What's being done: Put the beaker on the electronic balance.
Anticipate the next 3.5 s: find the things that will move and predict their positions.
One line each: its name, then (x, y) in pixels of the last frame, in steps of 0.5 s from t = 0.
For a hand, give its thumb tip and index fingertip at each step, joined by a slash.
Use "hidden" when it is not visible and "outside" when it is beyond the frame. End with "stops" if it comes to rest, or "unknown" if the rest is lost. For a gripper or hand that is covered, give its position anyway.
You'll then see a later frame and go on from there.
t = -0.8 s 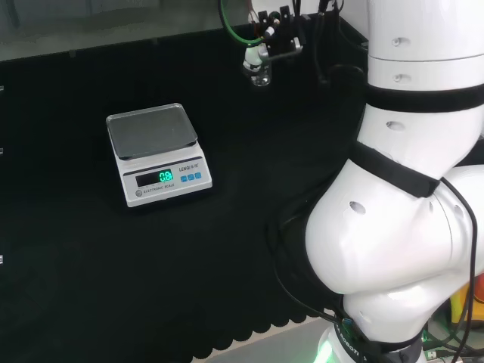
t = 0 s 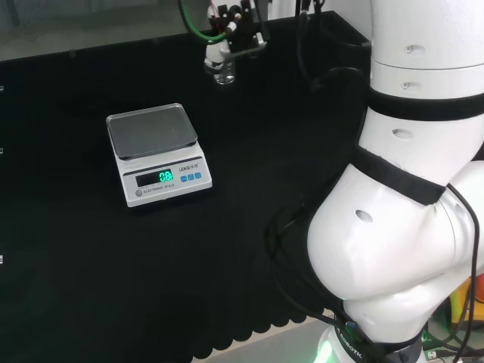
clear glass beaker: (223, 64) (197, 73) (173, 84) (156, 97) (151, 112) (148, 120) stops
five-fingered robot hand: (213, 70)/(234, 57) (187, 77)/(206, 64) (164, 89)/(183, 75) (147, 102)/(165, 88) (142, 116)/(160, 101) (137, 125)/(159, 108) (129, 121)/(160, 102) (113, 111)/(157, 87)

